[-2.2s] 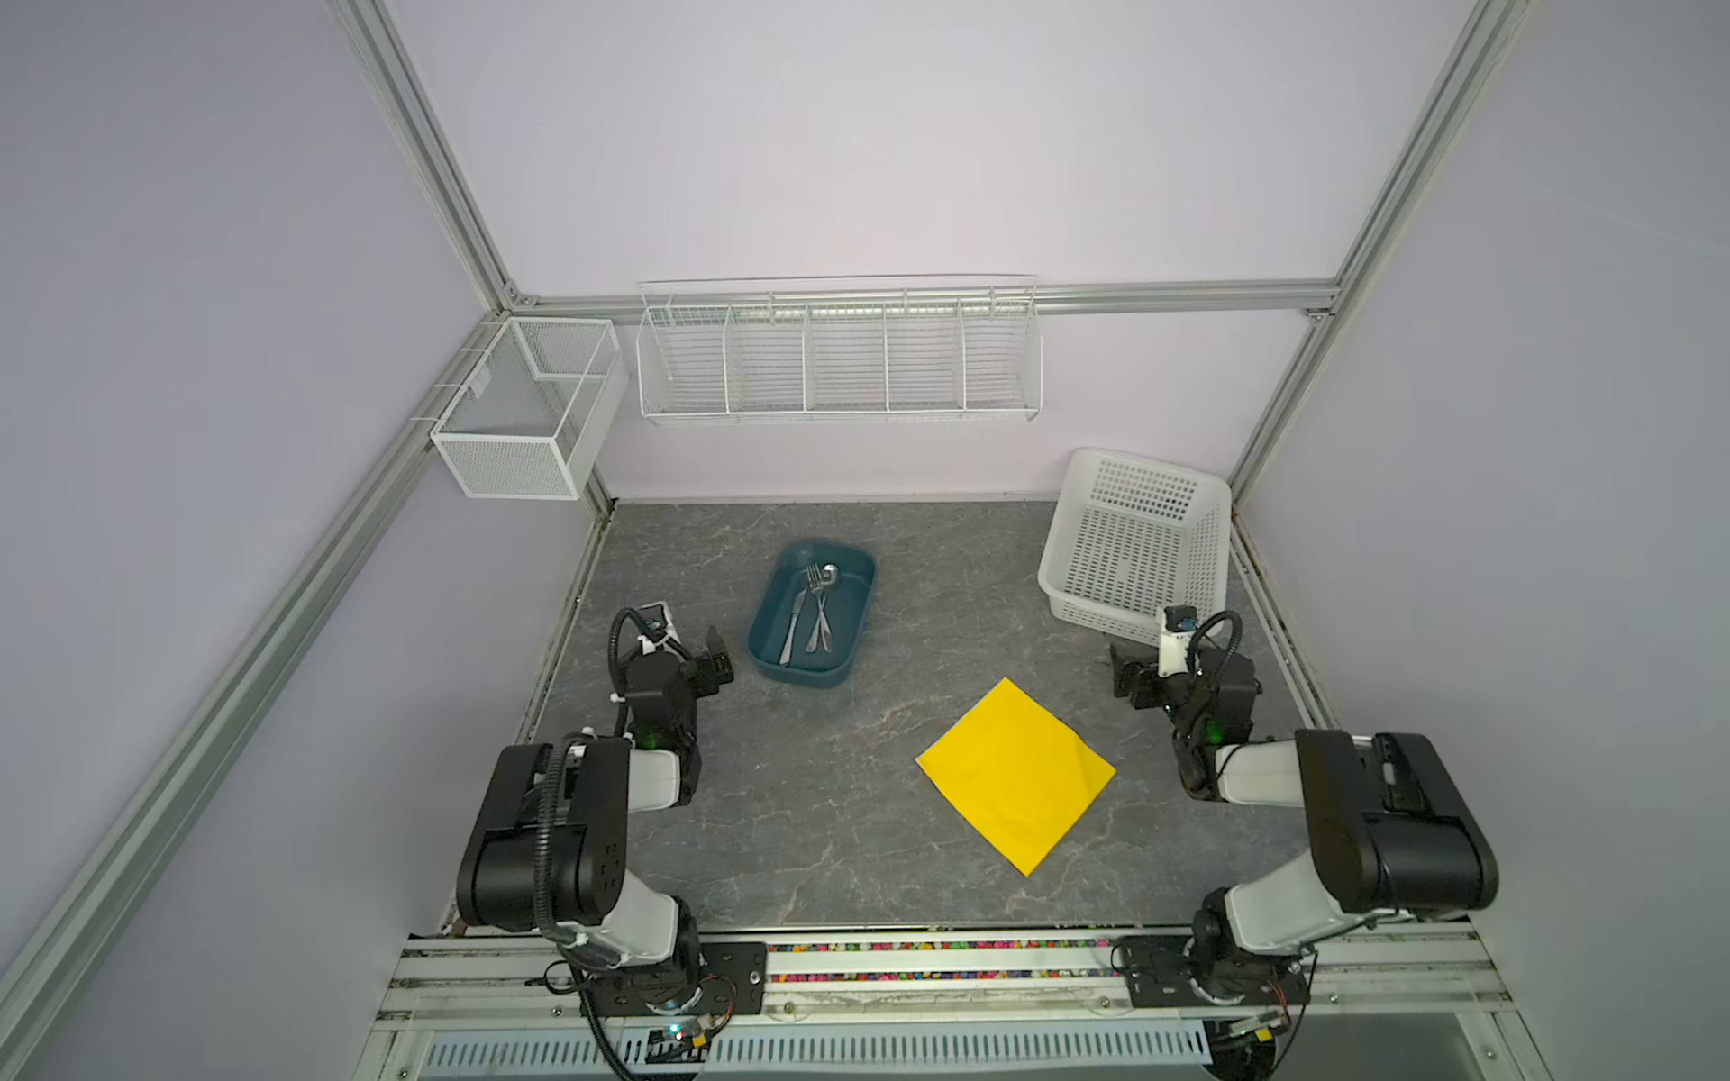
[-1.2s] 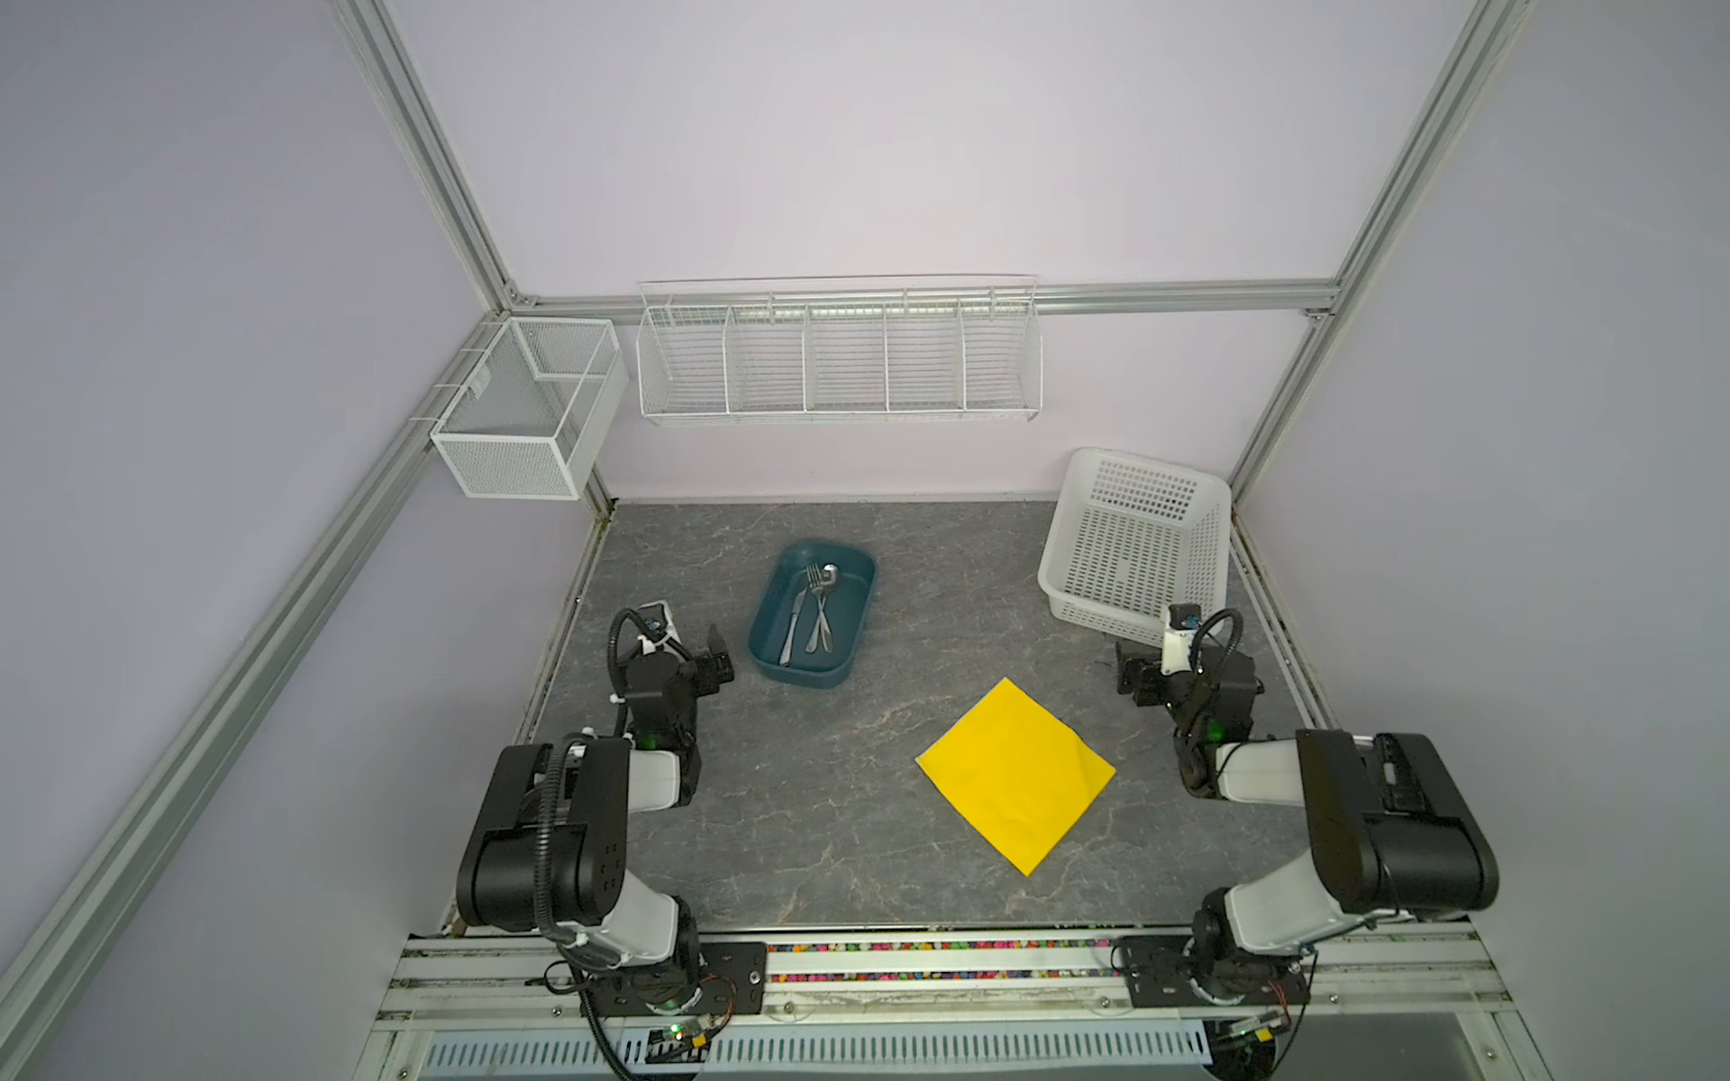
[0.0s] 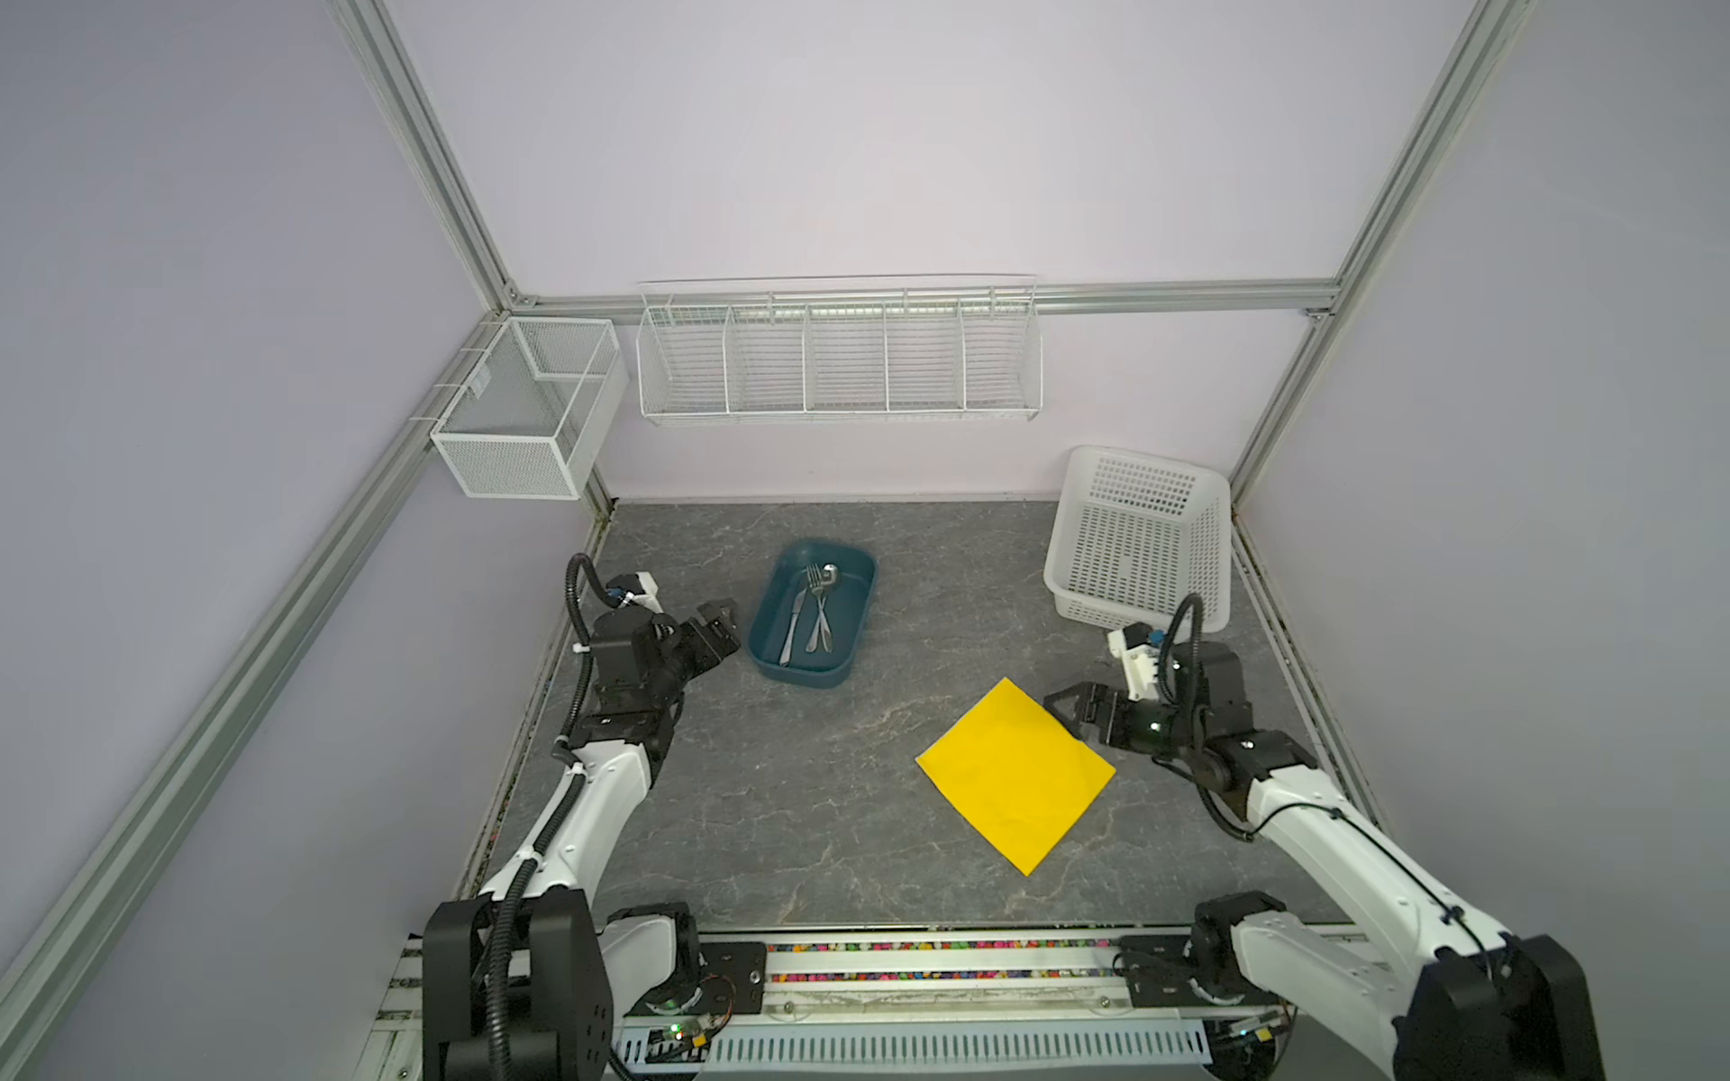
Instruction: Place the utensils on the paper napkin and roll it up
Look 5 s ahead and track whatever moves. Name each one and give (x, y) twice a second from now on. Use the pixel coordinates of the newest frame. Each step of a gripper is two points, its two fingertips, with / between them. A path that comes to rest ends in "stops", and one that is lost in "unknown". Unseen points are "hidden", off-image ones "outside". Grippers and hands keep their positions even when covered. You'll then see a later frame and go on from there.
yellow paper napkin: (1016, 776) (993, 753) (965, 727) (936, 719) stops
teal plastic tub: (814, 613) (814, 613) (814, 613) (805, 625) (777, 663) stops
metal fork: (819, 611) (819, 611) (819, 611) (809, 622) (781, 658) stops
metal spoon: (822, 605) (822, 605) (822, 605) (812, 617) (783, 656) stops
metal knife: (792, 624) (792, 624) (792, 624) (783, 637) (755, 678) stops
left gripper: (722, 603)/(738, 643) (733, 611)/(746, 644) (737, 618)/(748, 646) (735, 645)/(746, 669) (722, 689)/(733, 714) (722, 661)/(731, 688) (753, 647)/(763, 660) (760, 660)/(784, 653) stops
right gripper: (1043, 700)/(1076, 735) (990, 712)/(1019, 740) (944, 706)/(965, 729) (912, 702)/(927, 724) (916, 700)/(927, 723) (923, 692)/(935, 720) (947, 666)/(957, 704) (938, 680)/(953, 717) (933, 689)/(951, 723) stops

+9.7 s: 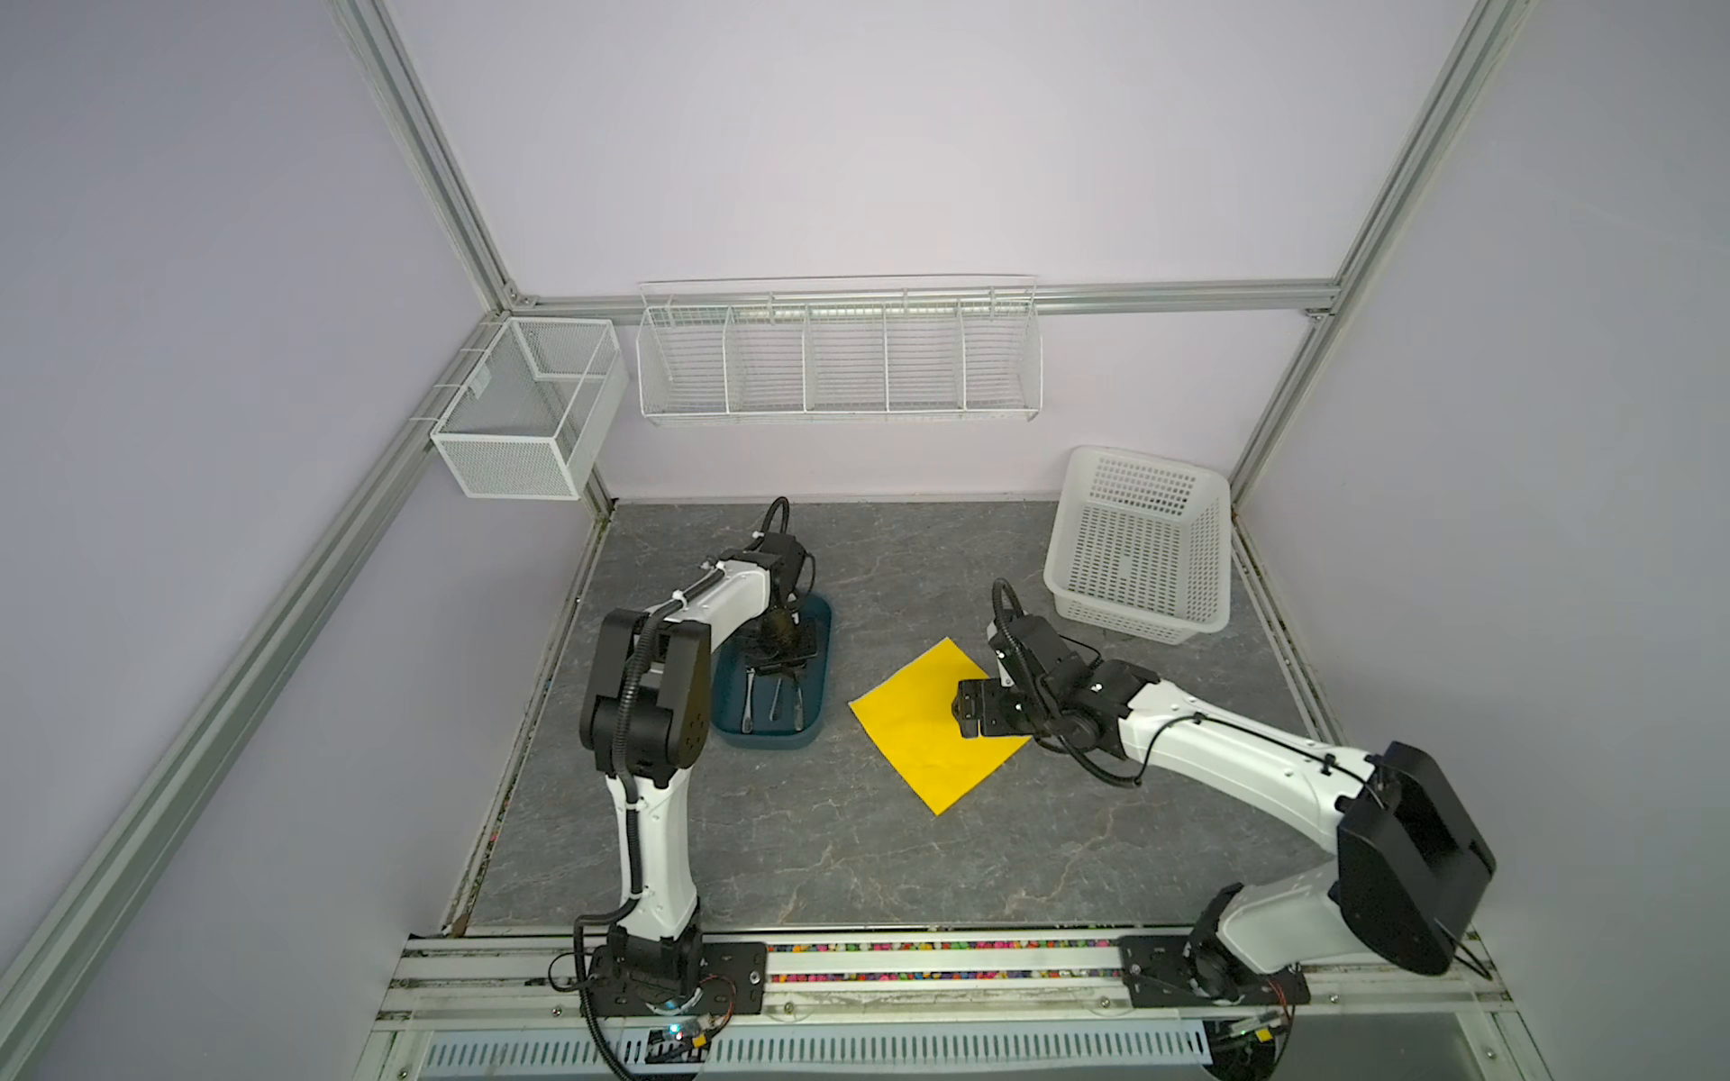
metal fork: (797, 676) (792, 668) (894, 681) (950, 694) stops
left gripper: (789, 670)/(803, 668) (784, 654)/(800, 651) (888, 664)/(904, 661) (944, 680)/(960, 677) (954, 689)/(970, 686) (952, 693)/(969, 690) (949, 692)/(970, 690) (935, 651)/(957, 646) (792, 665)/(817, 659) (762, 676)/(787, 670) (763, 672)/(787, 667)
right gripper: (951, 703)/(965, 735) (965, 692)/(973, 727) (1013, 694)/(1014, 727) (1039, 699)/(1036, 732) (1043, 705)/(1041, 737) (1042, 705)/(1039, 740) (1041, 708)/(1038, 743) (1025, 684)/(1035, 722) (908, 684)/(933, 719) (873, 695)/(892, 730) (883, 695)/(899, 731)

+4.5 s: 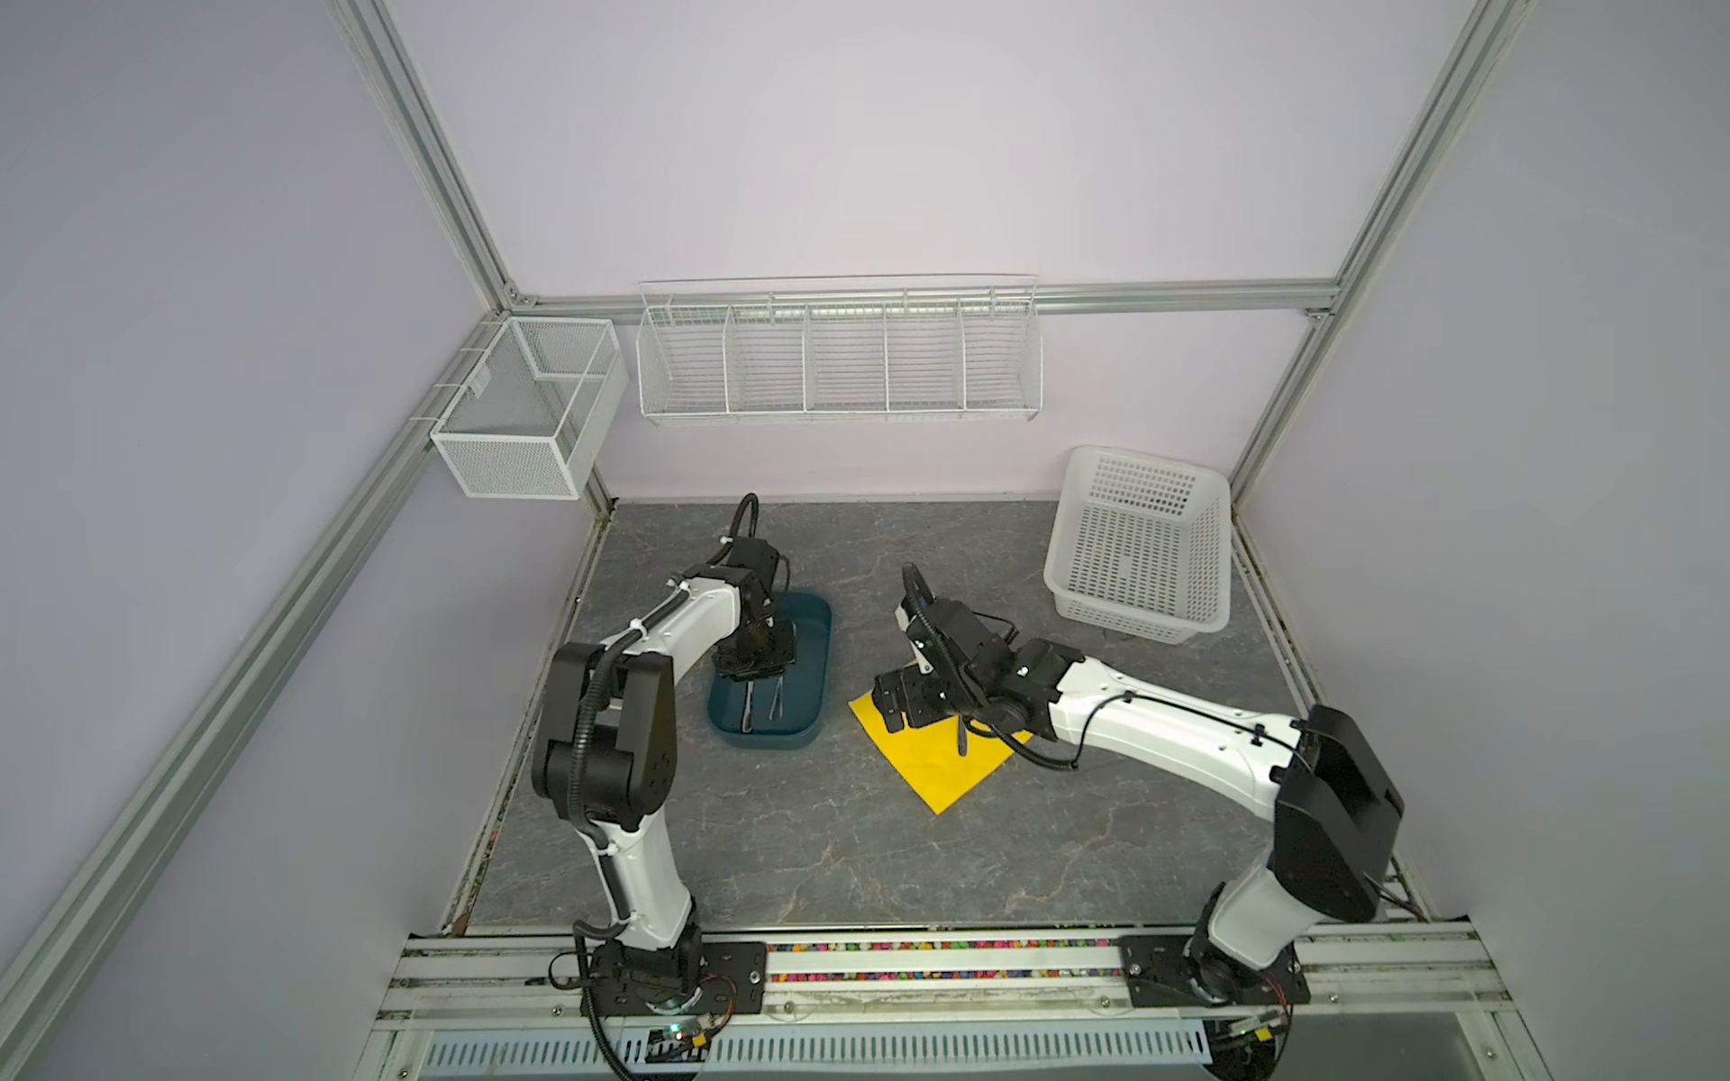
metal spoon: (778, 668) (778, 668) (778, 668) (778, 668) (778, 666) (778, 665) (777, 666) (775, 667) (770, 665) (792, 666) (889, 674)
left gripper: (762, 676)/(787, 670) (763, 672)/(787, 667) (764, 668)/(787, 663) (765, 665)/(787, 659) (766, 662)/(787, 657) (767, 660)/(787, 654) (768, 661)/(785, 657) (767, 661)/(783, 658) (762, 654)/(778, 651) (784, 652)/(800, 650) (883, 660)/(897, 658)
right gripper: (873, 695)/(892, 730) (883, 695)/(899, 731) (893, 695)/(906, 733) (903, 695)/(914, 735) (909, 696)/(920, 738) (915, 697)/(926, 740) (926, 690)/(934, 734) (934, 681)/(939, 724) (927, 668)/(930, 711) (944, 658)/(943, 701) (1007, 670)/(1004, 709)

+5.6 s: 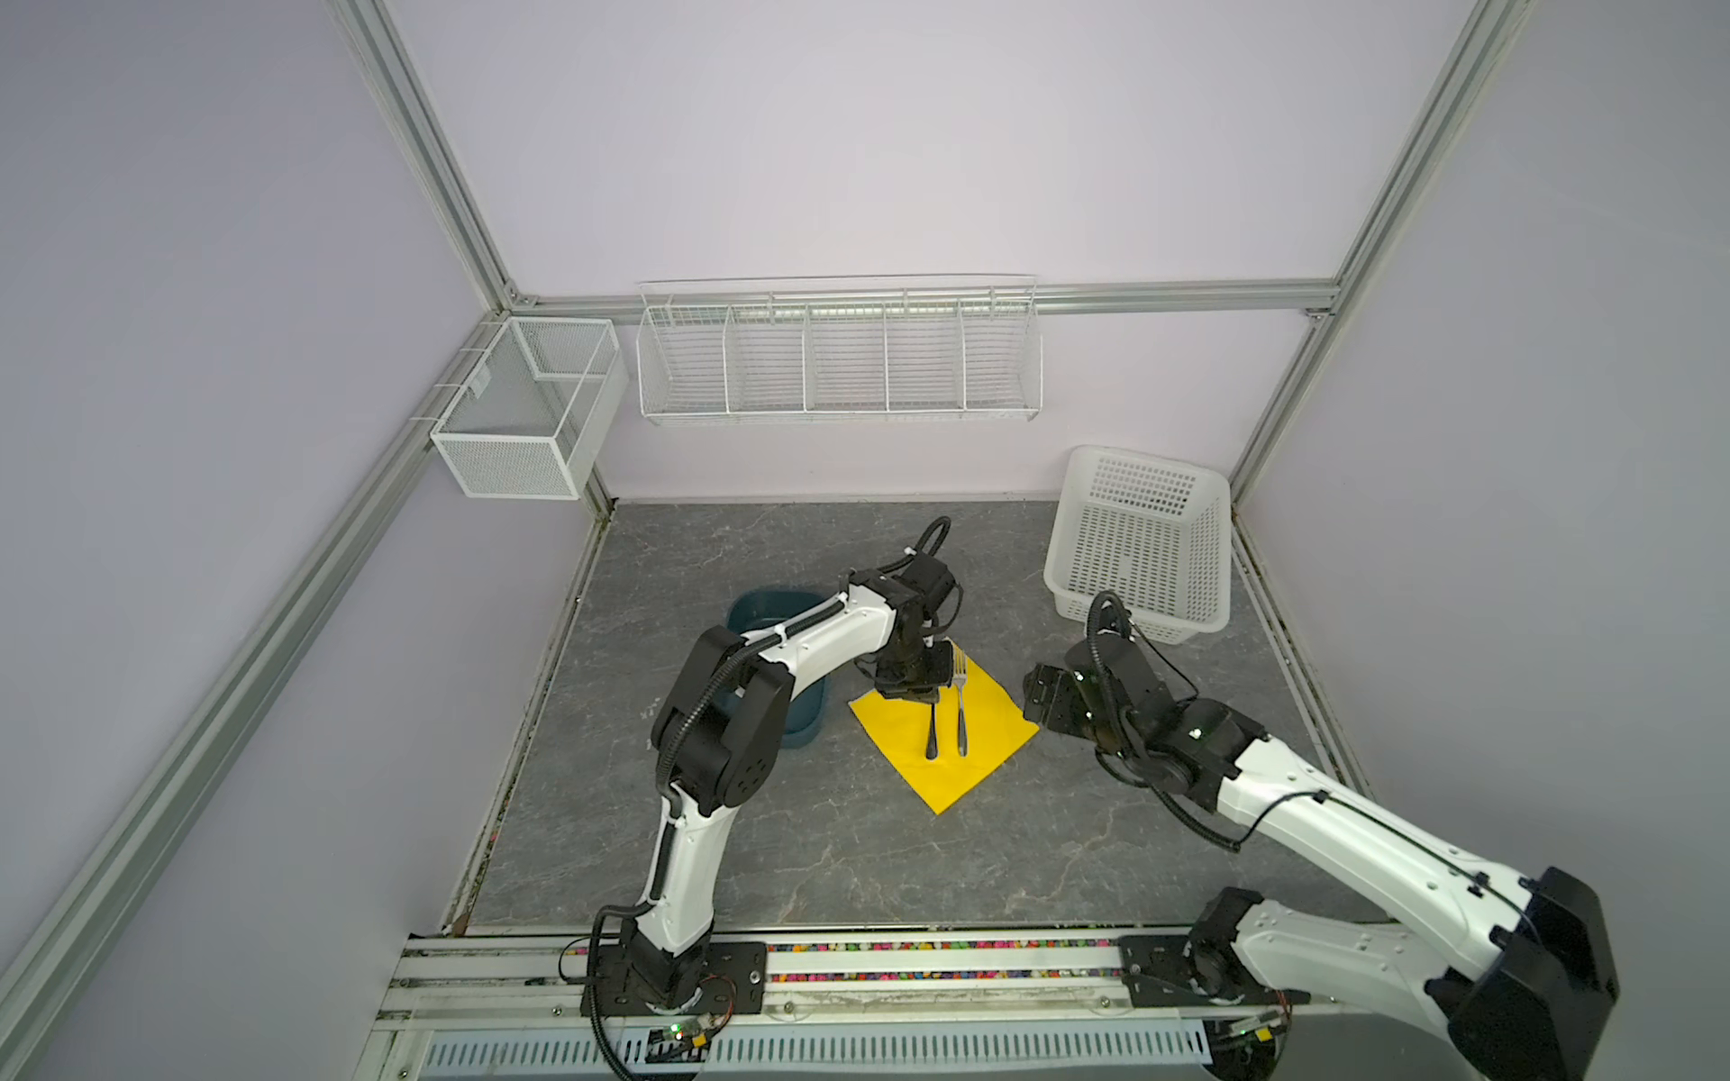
left gripper: (925, 697)/(941, 695) (935, 692)/(951, 689) (935, 695)/(951, 692) (935, 693)/(952, 691) (934, 689)/(955, 686) (911, 677)/(935, 673) (879, 658)/(901, 653) (810, 669)/(833, 662) (742, 677)/(769, 672) stops
right gripper: (1025, 681)/(1025, 719) (1025, 681)/(1022, 719) (1022, 684)/(1019, 722) (1022, 684)/(1020, 722) (1022, 686)/(1022, 724) (1009, 679)/(1015, 719) (990, 667)/(1005, 712) (941, 662)/(964, 709) (897, 660)/(923, 705) (881, 676)/(914, 716) (873, 684)/(908, 722)

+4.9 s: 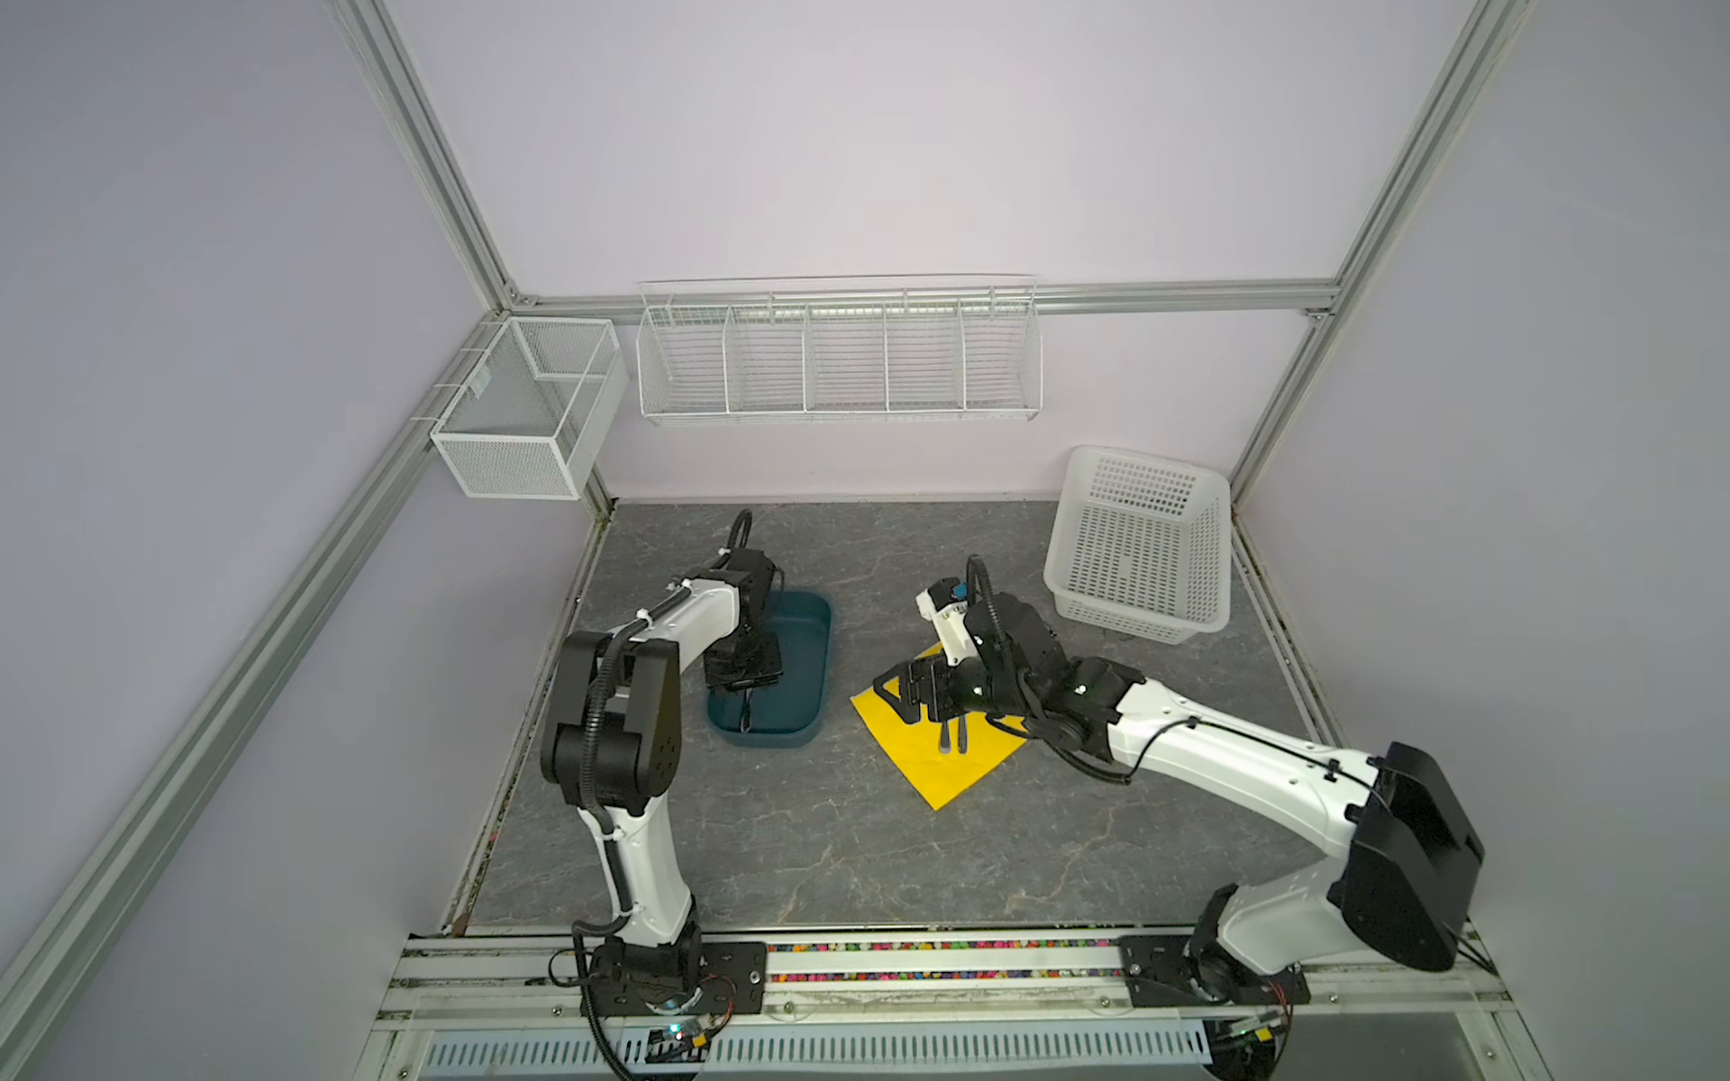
metal knife: (746, 684) (749, 683) (761, 681) (762, 679) (764, 681) (778, 685) stops
left gripper: (738, 689)/(762, 684) (741, 689)/(764, 683) (753, 687)/(775, 681) (749, 673)/(770, 668) (751, 676)/(772, 671) (766, 679)/(788, 676) (777, 681)/(798, 678) stops

